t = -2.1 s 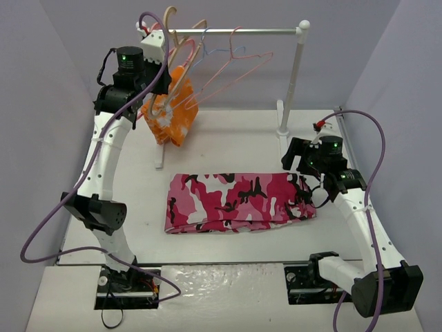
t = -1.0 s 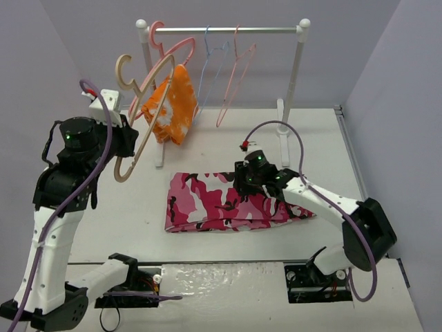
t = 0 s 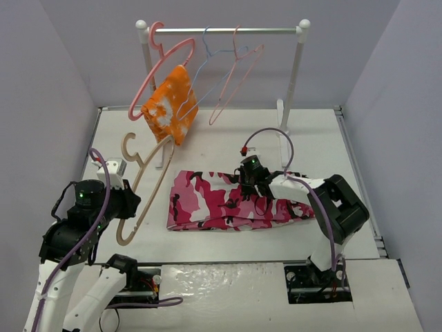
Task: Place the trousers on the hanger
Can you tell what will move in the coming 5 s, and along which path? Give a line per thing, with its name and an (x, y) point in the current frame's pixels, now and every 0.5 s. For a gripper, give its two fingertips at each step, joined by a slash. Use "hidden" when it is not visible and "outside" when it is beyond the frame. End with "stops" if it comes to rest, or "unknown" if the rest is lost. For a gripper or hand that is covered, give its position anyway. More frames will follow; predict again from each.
beige plastic hanger: (144, 187) (144, 183) (141, 178) (143, 180) (148, 183) (151, 181) (159, 182) (167, 183) (162, 190) (161, 198) (176, 187)
pink camouflage trousers: (240, 201) (240, 201) (240, 201) (240, 200) (244, 200) (256, 199) (268, 197) stops
blue wire hanger: (209, 73) (205, 73) (207, 73) (209, 74) (208, 75) (212, 77) (214, 75) (212, 76) (218, 75) (217, 75) (213, 76)
robot's left gripper: (138, 197)/(140, 197) (136, 193)/(138, 192) (135, 188)/(138, 188) (137, 191)/(139, 191) (143, 193)/(146, 192) (146, 189)/(148, 189) (154, 190)/(156, 190) (162, 192)/(165, 192) (158, 198)/(160, 198) (156, 208)/(158, 208) (171, 198)/(173, 198)
robot's right gripper: (243, 187)/(244, 187) (203, 166)/(204, 166) (173, 184)/(174, 184) (177, 183)/(179, 183) (217, 187)/(230, 186) (266, 186)/(283, 191) (266, 180)/(284, 183) (205, 174)/(223, 173) (200, 188)/(216, 185) (207, 187)/(213, 187) (208, 189)/(210, 188)

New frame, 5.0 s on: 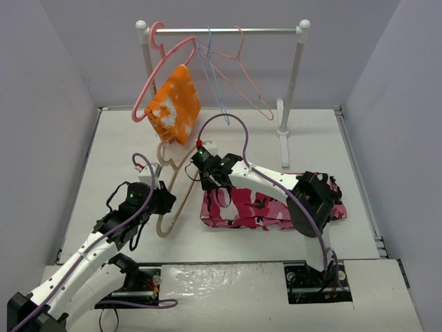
beige plastic hanger: (178, 187) (184, 180) (185, 181) (186, 181) (187, 182) stops
pink camouflage trousers: (271, 199) (266, 197) (260, 196) (254, 196) stops
robot's left gripper: (172, 196)/(174, 196) (182, 190)/(184, 190) (184, 194)/(186, 194) (185, 193)/(187, 193) (186, 194)/(188, 194) (186, 194)/(188, 194) stops
robot's right gripper: (207, 187)/(209, 186) (197, 180)/(200, 179) (192, 177)/(194, 177) (184, 179)/(196, 176) (201, 169)/(203, 169) (190, 200)/(191, 200) (184, 202)/(184, 202) (199, 176)/(206, 172) (190, 167)/(201, 154) (183, 172)/(191, 160) (181, 172)/(185, 165)

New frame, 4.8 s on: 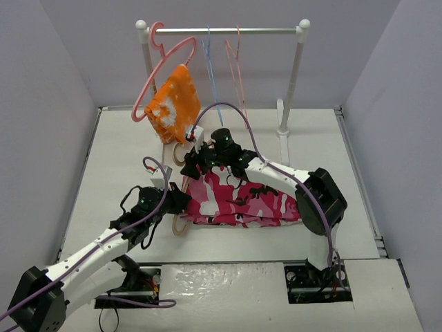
beige plastic hanger: (189, 185) (189, 185) (192, 183) (194, 183) (194, 184) (194, 185) (196, 188) (199, 194) (203, 196) (207, 197) (212, 197)
pink camouflage trousers: (251, 196) (251, 196) (252, 196) (252, 196) (253, 196) (253, 197) (246, 195) (236, 192) (227, 191) (222, 190) (220, 189)
robot's left gripper: (189, 196)/(191, 196) (190, 195)/(192, 195) (170, 176)/(188, 174) (173, 186)/(186, 179) (184, 200)/(196, 192) (193, 195)/(197, 192) (194, 184)/(195, 183) (183, 172)/(185, 171) (174, 168)/(176, 168) (172, 167)/(174, 167) (170, 164)/(172, 165)
robot's right gripper: (181, 172)/(187, 162) (184, 169)/(185, 165) (189, 167)/(190, 164) (189, 170)/(190, 167) (188, 169)/(190, 166) (188, 170)/(189, 166) (189, 172)/(190, 169) (192, 175)/(192, 172) (194, 176)/(195, 172) (200, 180)/(200, 176) (204, 177)/(204, 174)

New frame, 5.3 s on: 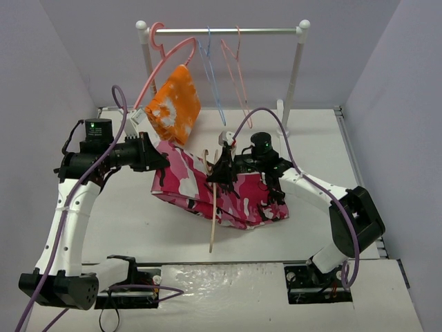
beige plastic hanger: (213, 199) (216, 196) (217, 194) (216, 187) (209, 151) (209, 142) (202, 142) (198, 141) (194, 140) (190, 141) (179, 154)
pink camouflage trousers: (218, 189) (218, 190) (218, 194) (212, 193) (195, 166) (225, 168) (215, 165) (219, 166) (213, 164) (211, 167) (199, 180)
robot's left gripper: (169, 163)/(170, 163) (167, 170)/(168, 171) (167, 180)/(168, 181) (165, 183)/(167, 184) (161, 186)/(168, 185) (176, 174)/(187, 173) (136, 125)/(165, 130) (155, 129)/(180, 146) (178, 141)/(198, 156) (189, 150)/(191, 151) (174, 164)/(176, 166)
robot's right gripper: (206, 178)/(207, 175) (208, 176)/(208, 172) (206, 174)/(205, 170) (204, 169)/(204, 165) (200, 126)/(200, 121) (202, 112)/(202, 107) (204, 117)/(206, 113) (195, 120)/(198, 117) (194, 117)/(198, 114) (194, 118)/(197, 115) (186, 133)/(204, 116)

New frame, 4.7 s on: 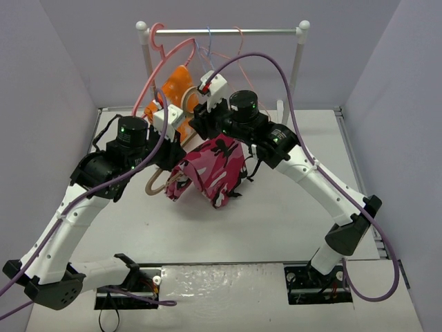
beige plastic hanger: (188, 142) (170, 164) (159, 170) (169, 131) (187, 95) (202, 79) (212, 74) (207, 74) (207, 78) stops
pink camouflage trousers: (209, 169) (191, 190) (177, 200) (181, 157) (196, 125) (211, 110) (221, 101) (215, 102) (215, 109) (209, 110) (211, 109)
blue wire hanger: (213, 76) (212, 77) (210, 77) (211, 77) (211, 77) (228, 76) (238, 77) (230, 75) (230, 74) (233, 76) (234, 77)
robot's left gripper: (185, 152)/(187, 153) (169, 167)/(171, 169) (149, 178)/(152, 180) (166, 133)/(169, 134) (180, 97)/(183, 98) (197, 86)/(200, 87) (208, 81)/(211, 81) (203, 79)/(206, 79) (198, 72)/(216, 75) (122, 85)/(160, 89) (94, 183)/(129, 183)
robot's right gripper: (190, 120)/(197, 115) (190, 132)/(213, 112) (237, 122)/(266, 110) (251, 135)/(281, 127) (267, 143)/(297, 137) (276, 150)/(307, 146) (275, 153)/(306, 149) (273, 154)/(303, 149) (274, 156)/(305, 152) (301, 155)/(335, 154) (315, 161)/(350, 163)

